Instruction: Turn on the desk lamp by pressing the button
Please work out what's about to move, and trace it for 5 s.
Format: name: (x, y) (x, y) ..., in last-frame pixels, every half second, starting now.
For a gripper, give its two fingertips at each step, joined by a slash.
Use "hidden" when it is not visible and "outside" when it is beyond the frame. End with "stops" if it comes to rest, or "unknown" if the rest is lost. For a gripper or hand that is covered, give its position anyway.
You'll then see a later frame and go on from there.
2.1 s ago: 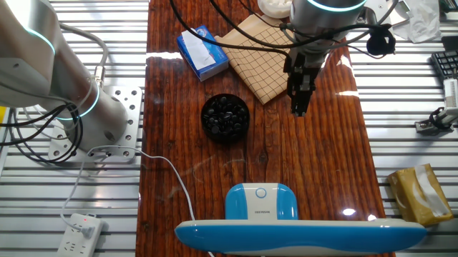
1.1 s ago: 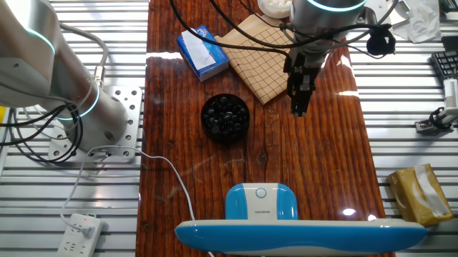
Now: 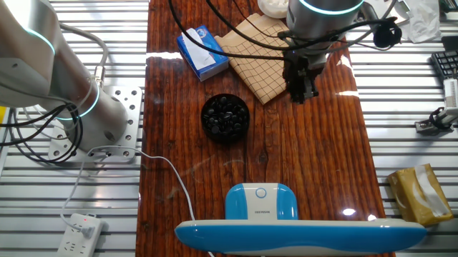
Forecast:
gripper: (290, 88)/(294, 101) (292, 95)/(292, 95) (292, 95)/(292, 95) (292, 96)/(292, 96) (290, 104)/(290, 104) (278, 133)/(278, 133) (274, 155)/(274, 155) (271, 158)/(271, 158) (264, 154)/(264, 154) stops

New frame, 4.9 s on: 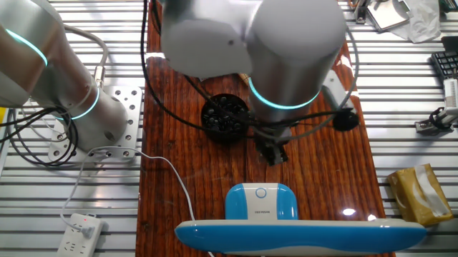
gripper: (264, 153)/(264, 153) (264, 153)/(264, 153) (264, 154)/(264, 154) (264, 153)/(264, 153) (264, 159)/(264, 159) (261, 162)/(263, 169) (259, 161)/(262, 177) (258, 165)/(260, 181) (258, 168)/(260, 183) (256, 173)/(258, 188) (256, 176)/(258, 191)

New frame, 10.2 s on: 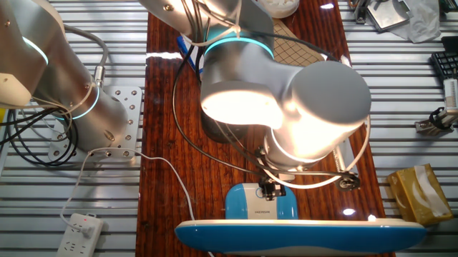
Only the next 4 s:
gripper: (262, 175)/(264, 191) (261, 173)/(263, 189) (260, 170)/(262, 186) (259, 167)/(261, 183) (258, 166)/(260, 182) (259, 168)/(260, 176) (258, 170)/(258, 170) stops

